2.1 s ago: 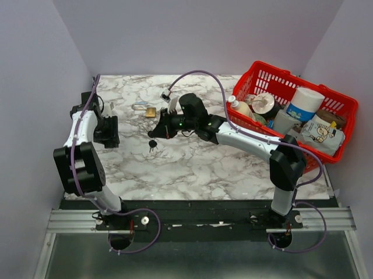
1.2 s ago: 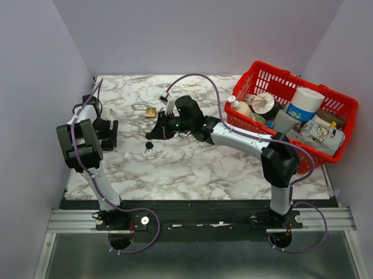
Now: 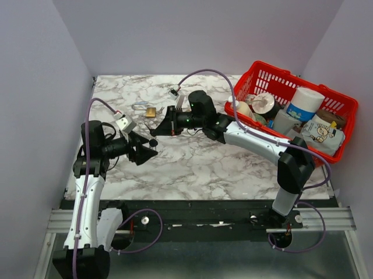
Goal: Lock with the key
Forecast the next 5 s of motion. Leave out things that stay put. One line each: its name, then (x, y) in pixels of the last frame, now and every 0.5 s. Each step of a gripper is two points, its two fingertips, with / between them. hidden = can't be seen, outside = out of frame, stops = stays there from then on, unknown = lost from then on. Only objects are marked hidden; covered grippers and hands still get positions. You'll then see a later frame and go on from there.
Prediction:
black-headed key bunch: (152, 138) (153, 139) (153, 139) (149, 144) (125, 154) (120, 150) (119, 150) (119, 149) (119, 149) (119, 149) hidden
robot's left gripper: (149, 141)/(158, 151) (150, 132)/(155, 135) (153, 135)/(157, 138) (148, 137)/(148, 137) (126, 150)/(126, 150) (121, 146)/(121, 146) (112, 138)/(127, 140) (122, 101)/(138, 103) (137, 105)/(152, 104) (142, 115)/(156, 115) (145, 113)/(156, 113)
robot's right gripper: (153, 134)/(153, 134) (154, 134)/(154, 134) (154, 134)/(154, 134) (153, 133)/(164, 131) (164, 134)/(176, 131) (164, 134)/(176, 132) (164, 135)/(175, 132) (168, 132)/(180, 128) (173, 135)/(184, 130) (175, 134)/(186, 129) (176, 132)/(187, 128)

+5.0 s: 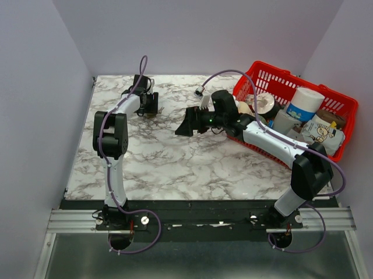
large brass padlock: (146, 110) (146, 110) (145, 115) hidden hidden hidden hidden hidden hidden (173, 137) (183, 147)
small silver keys: (160, 110) (160, 110) (158, 120) (155, 134) (163, 138) (173, 143) (176, 147) (176, 146) (176, 147) (184, 150) (199, 159)
robot's left gripper: (145, 113)/(156, 113) (147, 113)/(156, 113) (144, 123)/(152, 123) (143, 134)/(152, 136) (152, 128)/(160, 134) (164, 132)/(171, 140) (167, 133)/(173, 142) (167, 133)/(173, 142) (164, 132)/(173, 151) (151, 145)/(160, 166) (159, 133)/(164, 150)
robot's right gripper: (176, 132)/(187, 128) (177, 131)/(188, 127) (179, 129)/(191, 126) (178, 130)/(189, 127) (171, 134)/(179, 134) (167, 135)/(173, 135) (165, 135)/(168, 135) (167, 139)/(168, 139) (169, 140)/(169, 140) (176, 142)/(176, 142) (191, 154)/(191, 153)

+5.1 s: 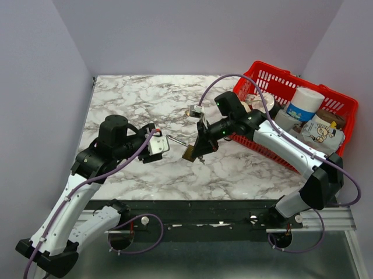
large brass padlock: (184, 149) (185, 154) (187, 154) (190, 141) (192, 142) (193, 142) (194, 144) (194, 149) (188, 145) (178, 127) (171, 114)
robot's left gripper: (162, 134)/(166, 151) (174, 145)/(174, 152) (176, 155)/(176, 155) (177, 147)/(177, 147) (179, 147)/(179, 147) (180, 146)/(180, 146) (185, 150)/(185, 150) (189, 156)/(189, 156) (183, 147)/(184, 152) (147, 109)/(162, 112) (154, 116)/(163, 107)
robot's right gripper: (191, 155)/(191, 154) (193, 159)/(193, 159) (195, 160)/(195, 159) (201, 158)/(199, 140) (200, 152)/(198, 141) (199, 149)/(198, 146) (199, 153)/(198, 150) (200, 158)/(199, 156) (195, 161)/(194, 157) (182, 140)/(184, 137) (174, 129)/(176, 126)

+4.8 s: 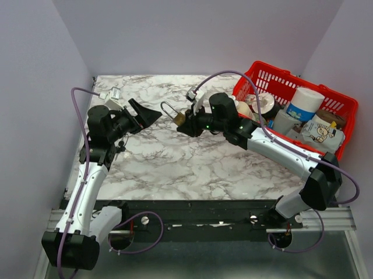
large brass padlock: (174, 115) (165, 113) (162, 112) (160, 115) (161, 117) (161, 117) (162, 117) (163, 117) (149, 111) (142, 140) (141, 146)
small silver keys: hidden hidden hidden hidden (173, 130) (173, 130) (173, 133) (172, 133) (171, 141) (171, 147) (169, 152)
robot's left gripper: (150, 118)/(161, 112) (162, 118)/(168, 108) (167, 119)/(172, 111) (165, 119)/(169, 112) (164, 121)/(168, 113) (164, 121)/(169, 114) (165, 122)/(169, 114) (164, 122)/(169, 114) (151, 113)/(157, 105) (137, 145)/(149, 144) (137, 154)/(148, 154)
robot's right gripper: (177, 128)/(180, 125) (168, 126)/(171, 124) (164, 126)/(167, 123) (163, 129)/(169, 123) (171, 131)/(176, 124) (170, 132)/(173, 128) (171, 128)/(171, 128) (172, 129)/(172, 129) (173, 139)/(173, 139) (172, 143)/(172, 143) (170, 150)/(170, 150)

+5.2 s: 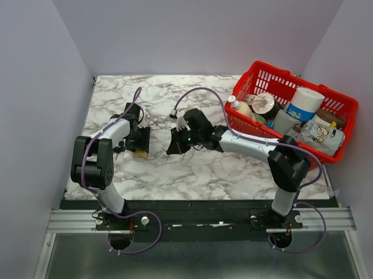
small silver keys: (168, 155) (165, 157) (161, 157) (156, 157) stops
robot's left gripper: (137, 151)/(148, 151) (133, 152)/(150, 151) (128, 136)/(145, 134) (124, 131)/(142, 128) (124, 132)/(141, 128) (124, 132)/(142, 128) (125, 132)/(142, 128) (124, 132)/(142, 127) (135, 119)/(149, 118) (164, 90)/(173, 92) (182, 106)/(189, 110)
robot's right gripper: (167, 152)/(167, 152) (164, 154)/(164, 154) (161, 156)/(161, 156) (156, 155)/(156, 155) (155, 151)/(157, 151) (158, 135)/(170, 129) (177, 113)/(191, 106) (177, 115)/(191, 111) (174, 116)/(188, 112) (182, 111)/(196, 101) (195, 112)/(209, 99)

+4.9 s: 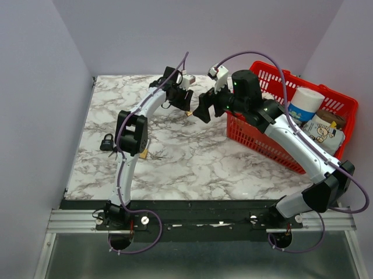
small brass padlock: (192, 113) (192, 113) (190, 114) (186, 117) (182, 120) (178, 115) (173, 110) (170, 107) stops
robot's left gripper: (181, 106)/(188, 110) (183, 109)/(190, 114) (187, 112)/(192, 115) (182, 123)/(185, 125) (179, 121)/(183, 122) (171, 118)/(175, 119) (165, 114)/(169, 115) (164, 111)/(169, 112) (164, 110)/(169, 111) (166, 111)/(170, 111) (163, 114)/(175, 117)
robot's right gripper: (194, 112)/(208, 100) (197, 114)/(212, 101) (199, 111)/(214, 99) (202, 108)/(217, 97) (202, 110)/(217, 98) (197, 118)/(203, 102) (184, 108)/(191, 103) (167, 109)/(175, 107) (166, 101)/(173, 101) (164, 107)/(168, 107) (169, 111)/(169, 111)

